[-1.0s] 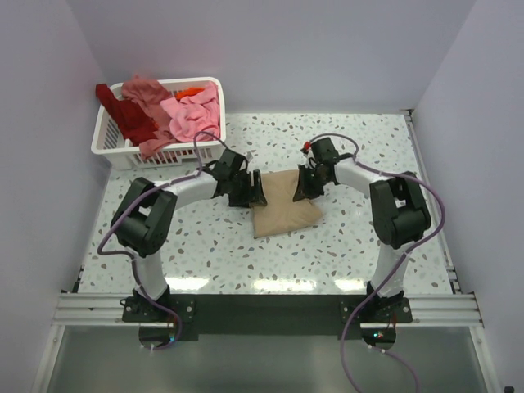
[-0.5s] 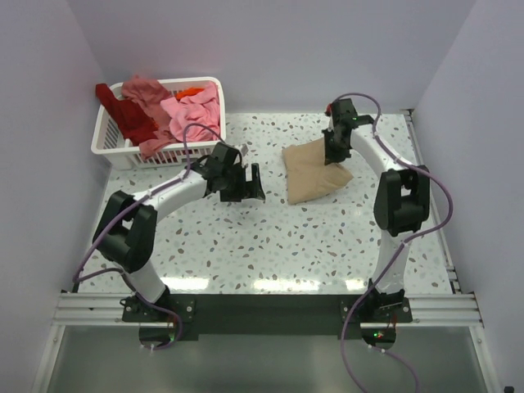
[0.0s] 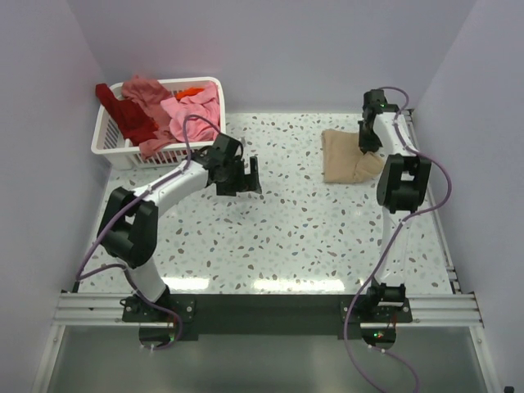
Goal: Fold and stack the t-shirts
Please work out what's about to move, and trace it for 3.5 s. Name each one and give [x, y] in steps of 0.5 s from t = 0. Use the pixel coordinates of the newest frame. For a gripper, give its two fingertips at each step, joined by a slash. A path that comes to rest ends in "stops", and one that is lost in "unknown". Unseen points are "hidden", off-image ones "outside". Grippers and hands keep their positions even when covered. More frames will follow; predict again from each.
folded tan t-shirt: [350, 157] [381, 155] [383, 153] stops
robot's left gripper: [236, 195]/[260, 191] [235, 196]/[259, 191] [232, 200]/[257, 194] [231, 202]/[256, 196] [231, 200]/[257, 195] [230, 188]/[256, 184] [215, 192]/[242, 188] [209, 189]/[236, 185]
robot's right gripper: [368, 154]/[369, 154] [398, 155]/[399, 155] [399, 155]/[400, 155] [397, 152]/[398, 153] [391, 151]/[412, 164] [405, 143]/[430, 157] [335, 158]/[364, 164] [300, 185]/[328, 185]

